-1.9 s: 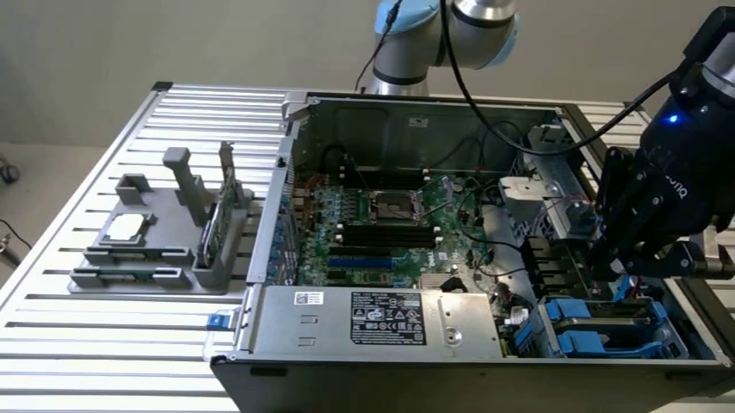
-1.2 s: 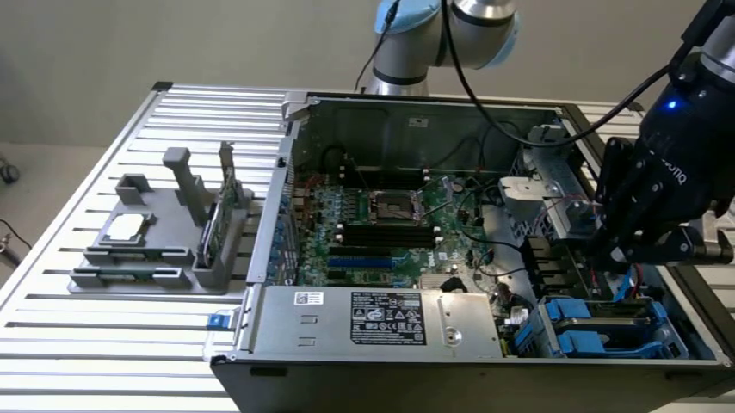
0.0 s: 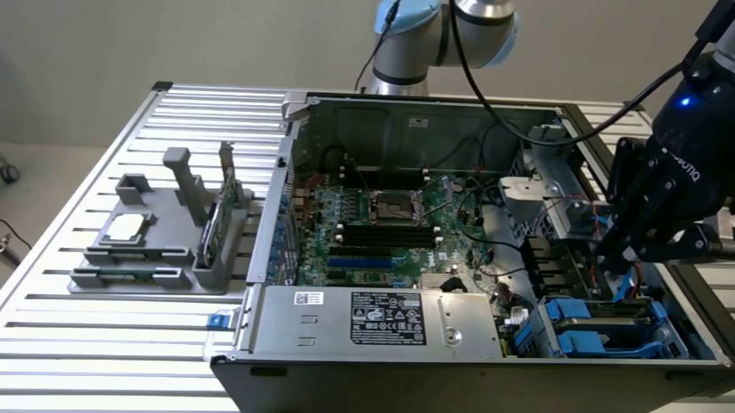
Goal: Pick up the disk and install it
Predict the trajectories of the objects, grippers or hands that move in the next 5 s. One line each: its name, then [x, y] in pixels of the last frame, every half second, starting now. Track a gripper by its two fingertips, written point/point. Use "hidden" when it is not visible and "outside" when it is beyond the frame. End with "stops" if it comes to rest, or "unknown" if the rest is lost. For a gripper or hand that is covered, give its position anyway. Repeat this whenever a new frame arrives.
black robot gripper: [599, 258]/[608, 267] [601, 259]/[610, 268] [602, 260]/[611, 269] [602, 260]/[610, 270] [601, 260]/[609, 269] [600, 260]/[608, 269] [599, 260]/[607, 269] [598, 264]/[606, 273] [596, 268]/[605, 277] [596, 272]/[604, 282] [595, 277]/[604, 286]

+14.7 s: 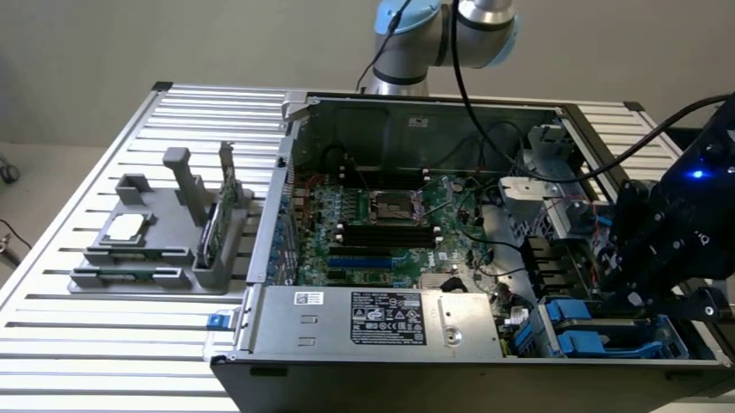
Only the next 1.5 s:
black robot gripper: [603, 299]/[610, 309] [597, 299]/[604, 308] [591, 298]/[598, 307] [586, 297]/[593, 306]

